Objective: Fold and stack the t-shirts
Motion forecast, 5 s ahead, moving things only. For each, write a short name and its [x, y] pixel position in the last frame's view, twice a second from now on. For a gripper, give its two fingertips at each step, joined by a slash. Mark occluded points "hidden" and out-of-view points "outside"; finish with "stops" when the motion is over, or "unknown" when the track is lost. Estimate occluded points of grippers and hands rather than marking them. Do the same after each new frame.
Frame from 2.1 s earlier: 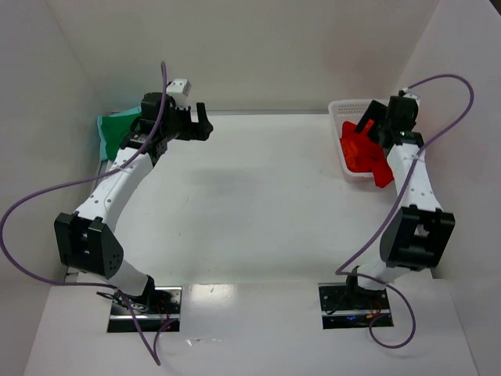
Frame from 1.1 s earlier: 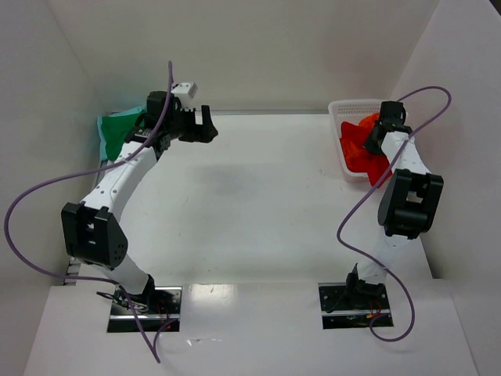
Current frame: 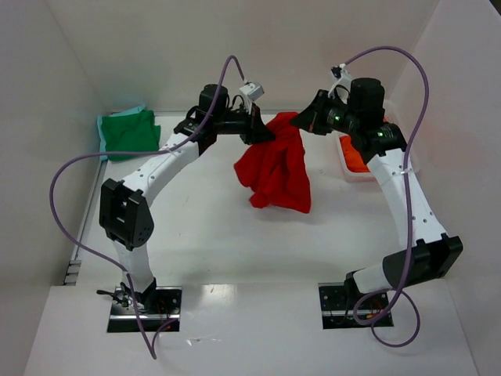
red t-shirt: [276, 166] [282, 156] [283, 160] [316, 165] [307, 166] [303, 165] [297, 162] [279, 140] [266, 138] [213, 143] [228, 186]
robot's left gripper: [274, 136]/[275, 137] [262, 123]/[262, 123] [198, 86]/[198, 86] [228, 130]/[240, 136] [258, 171]/[268, 177] [276, 159]/[282, 166] [258, 151]/[258, 151] [214, 80]/[214, 80] [206, 91]/[206, 91] [161, 83]/[161, 83] [199, 66]/[199, 66]
robot's right gripper: [292, 120]/[292, 120] [298, 124]/[298, 124] [317, 118]/[317, 118] [315, 131]/[315, 131] [313, 123]/[313, 123] [312, 125]/[312, 125] [318, 125]/[318, 125] [319, 120]/[319, 120] [313, 124]/[313, 124] [252, 146]/[252, 146] [270, 152]/[280, 153]

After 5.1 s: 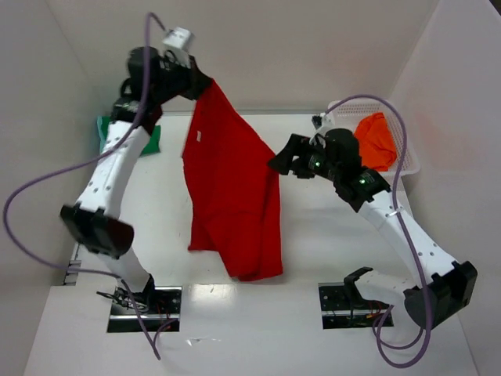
red t-shirt: [232, 192] [243, 213] stops
robot's left gripper: [213, 79]/[214, 80] [227, 103]/[246, 111] [189, 149]/[212, 152] [180, 168]/[204, 166] [170, 177]/[193, 170] [165, 174]/[189, 168] [163, 174]/[187, 167] [163, 174]/[186, 167] [159, 174]/[183, 166] [166, 181]/[188, 174] [192, 199]/[211, 197]
robot's right gripper: [268, 163]/[286, 165] [272, 163]/[294, 166] [261, 151]/[283, 152] [240, 153]/[258, 150] [244, 208]/[260, 203] [237, 253]/[251, 245] [234, 260]/[249, 250] [219, 268]/[232, 257] [227, 258]/[227, 258] [241, 212]/[241, 212] [281, 177]/[281, 177]

